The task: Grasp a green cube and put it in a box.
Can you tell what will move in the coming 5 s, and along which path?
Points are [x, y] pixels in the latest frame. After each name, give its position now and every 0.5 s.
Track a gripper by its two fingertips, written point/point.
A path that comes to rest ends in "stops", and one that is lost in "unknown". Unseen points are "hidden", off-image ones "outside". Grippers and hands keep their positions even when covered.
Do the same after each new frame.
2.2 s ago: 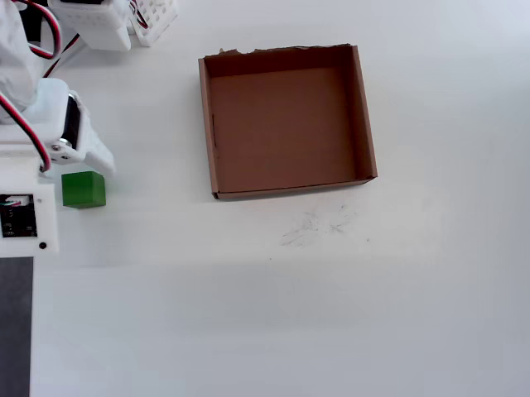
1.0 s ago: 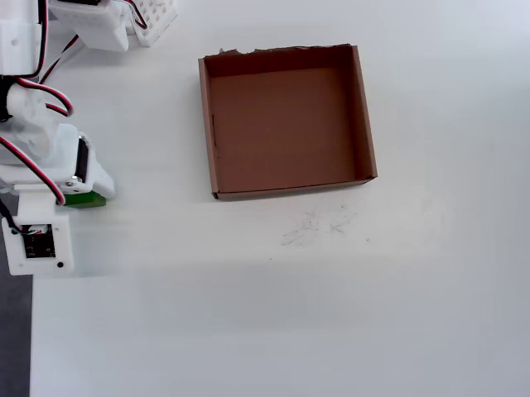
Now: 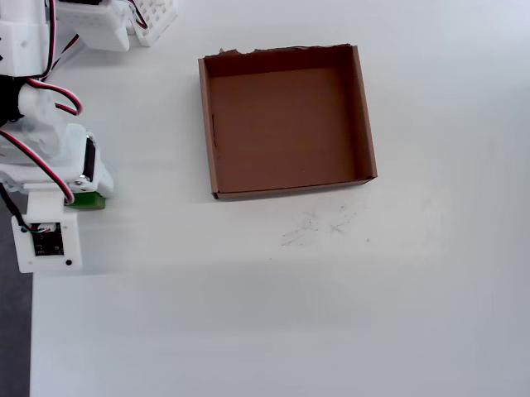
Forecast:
green cube: [84, 191] [105, 187] [164, 172] [229, 142] hidden [248, 112] stops
gripper: [75, 207]/[86, 207] [95, 203]/[105, 203] [153, 183]/[163, 183] [230, 158]/[240, 156] [233, 127]/[242, 123] [234, 136]/[258, 128] [169, 191]/[190, 189] [120, 144]/[129, 144] [125, 132]/[131, 132] [123, 115]/[129, 115] [125, 113]/[131, 113]

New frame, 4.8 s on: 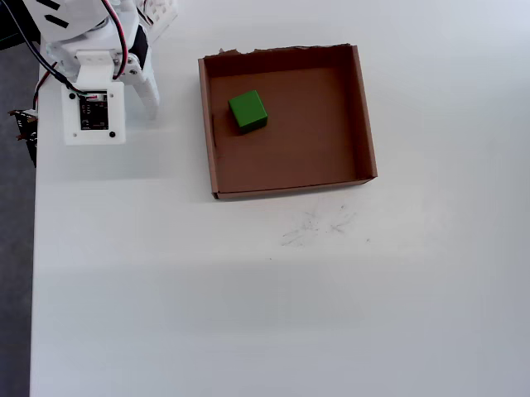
gripper: [125, 113]/[129, 113] [126, 112]/[134, 113] [126, 111]/[134, 112] [126, 111]/[140, 112] stops

